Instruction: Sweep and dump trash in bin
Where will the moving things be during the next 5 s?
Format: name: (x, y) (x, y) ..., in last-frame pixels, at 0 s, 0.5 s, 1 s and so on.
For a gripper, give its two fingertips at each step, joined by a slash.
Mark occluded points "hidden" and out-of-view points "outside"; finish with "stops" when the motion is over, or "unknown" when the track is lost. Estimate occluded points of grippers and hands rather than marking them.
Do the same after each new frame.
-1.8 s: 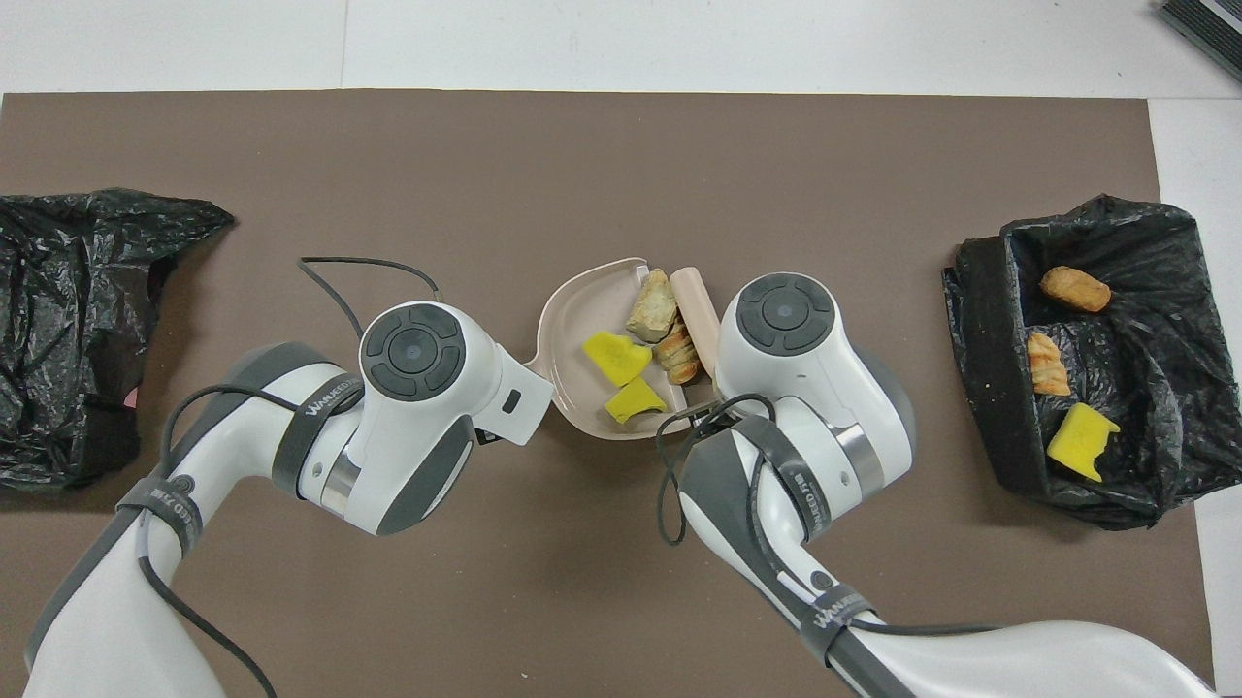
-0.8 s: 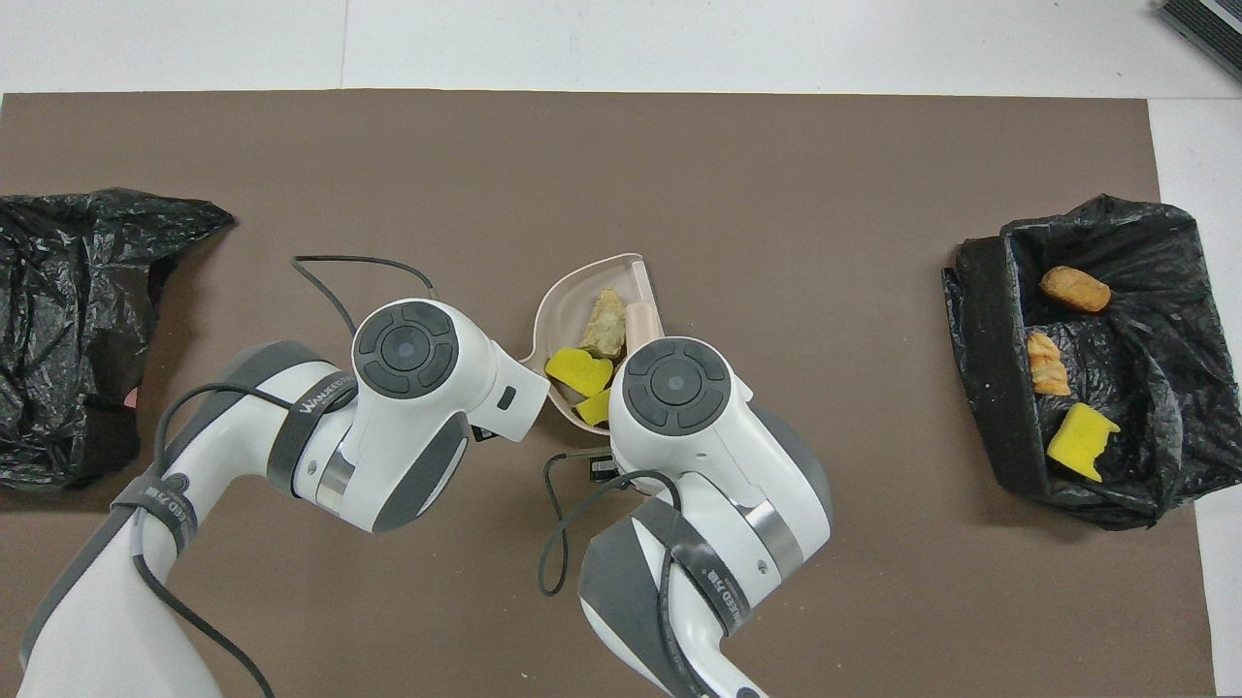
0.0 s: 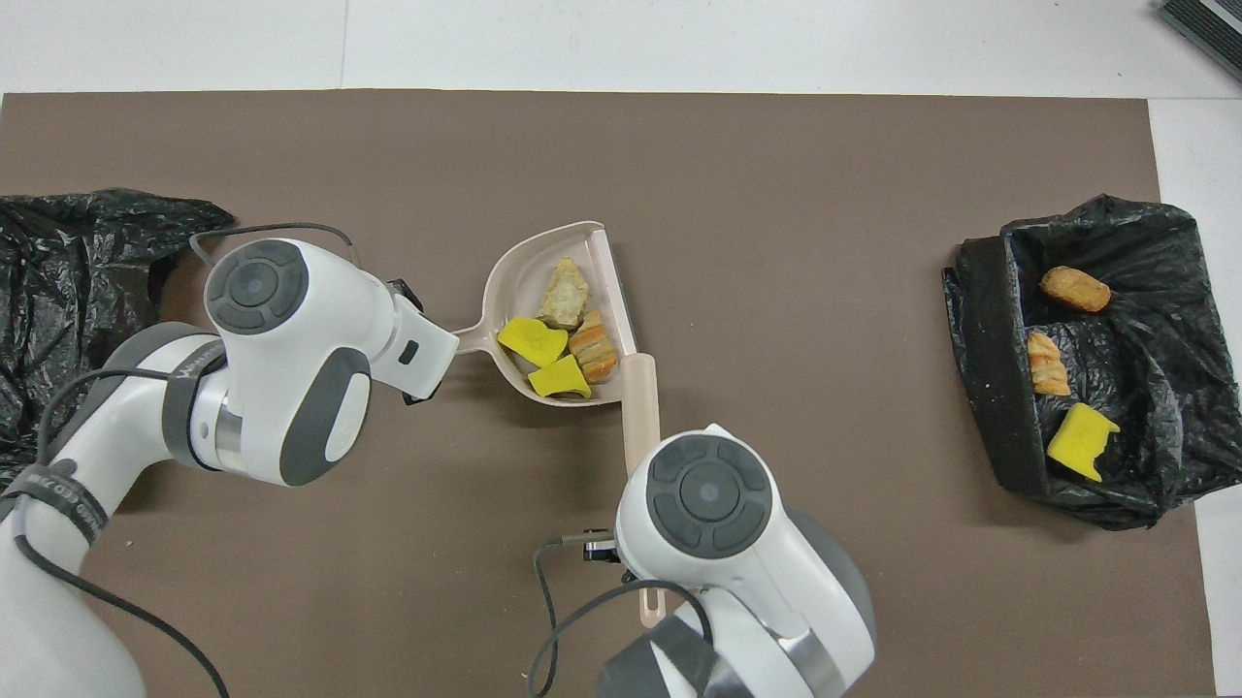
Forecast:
beige dustpan: (534, 320) (431, 287) (272, 280) (89, 319) hidden hidden hidden hidden (0, 316) (56, 298) (184, 279)
beige hand brush: (646, 487) (639, 560) (641, 573) (646, 582) (649, 583) stops
larger yellow sponge piece: (532, 341) (420, 308) (257, 302) (79, 341) hidden hidden hidden hidden hidden hidden hidden
smaller yellow sponge piece: (559, 378) (445, 351) (279, 350) (93, 388) hidden hidden hidden hidden hidden hidden hidden
pale bread chunk: (563, 293) (456, 260) (301, 249) (118, 283) (16, 302) (16, 313) (19, 312) (13, 309) hidden (14, 310) hidden
striped orange croissant piece: (592, 347) (486, 320) (330, 317) (145, 354) (29, 371) (11, 377) (19, 380) (19, 380) hidden (19, 380) hidden
robot's left gripper: (436, 360)/(430, 337) (317, 327)/(313, 302) (131, 312)/(129, 285) outside outside outside outside outside outside outside (58, 350)/(32, 327)
robot's right gripper: (661, 553)/(638, 554) (650, 622)/(627, 622) (651, 635)/(629, 634) (658, 647)/(637, 647) (661, 649)/(640, 649) (668, 648)/(639, 647) (680, 607)/(625, 602) (729, 508)/(655, 489) (863, 407)/(779, 393) (993, 360)/(888, 353) (1086, 311)/(970, 300)

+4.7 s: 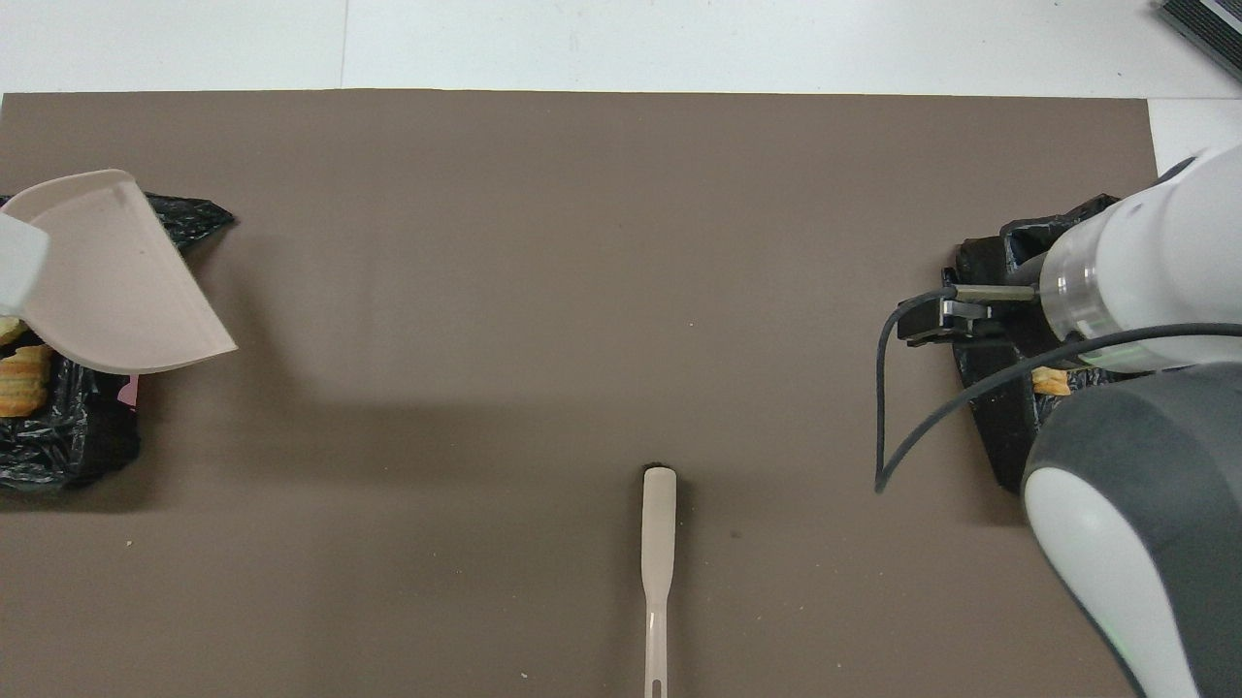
beige dustpan: (89, 287) (228, 275) (382, 272) (529, 281) (621, 299) (654, 314) stops
robot's left gripper: outside (119, 356)/(92, 335) (310, 381)/(282, 365) (483, 398)/(454, 389) (621, 401)/(597, 396) (654, 379)/(594, 379) (553, 306)/(476, 317) (391, 266)/(308, 276) (248, 282)/(157, 284) (182, 298)/(84, 300) (153, 326)/(46, 326)
robot's right gripper: (1029, 341)/(920, 332) (1096, 298)/(980, 282) (1099, 295)/(983, 271) (1111, 295)/(995, 270) (1146, 306)/(1032, 272) (1180, 350)/(1065, 319) (1164, 351)/(1050, 323) stops

